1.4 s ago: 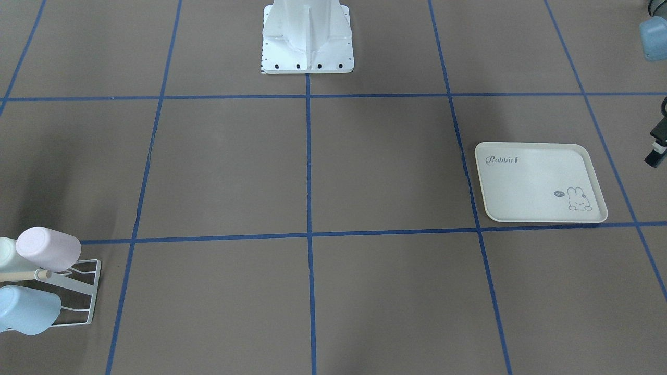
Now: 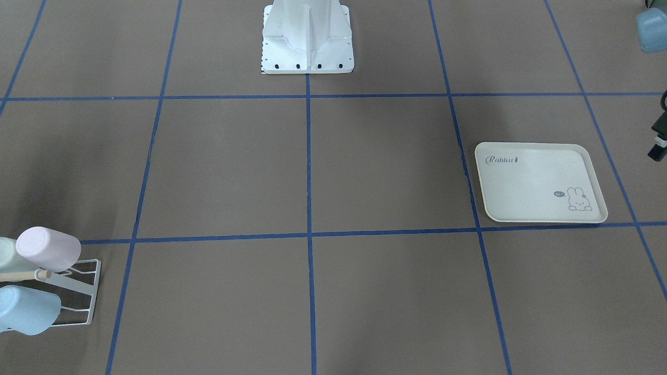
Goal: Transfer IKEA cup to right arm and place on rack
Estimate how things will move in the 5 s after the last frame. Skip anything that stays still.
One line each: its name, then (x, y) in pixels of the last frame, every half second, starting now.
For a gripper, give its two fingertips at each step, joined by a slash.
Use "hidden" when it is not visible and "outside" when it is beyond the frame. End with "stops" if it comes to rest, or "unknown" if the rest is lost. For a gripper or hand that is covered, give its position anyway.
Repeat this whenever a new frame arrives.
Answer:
robot's left gripper: outside/(655, 159) outside/(654, 157) outside/(654, 157) outside/(654, 156) outside/(654, 154) outside outside outside outside stops

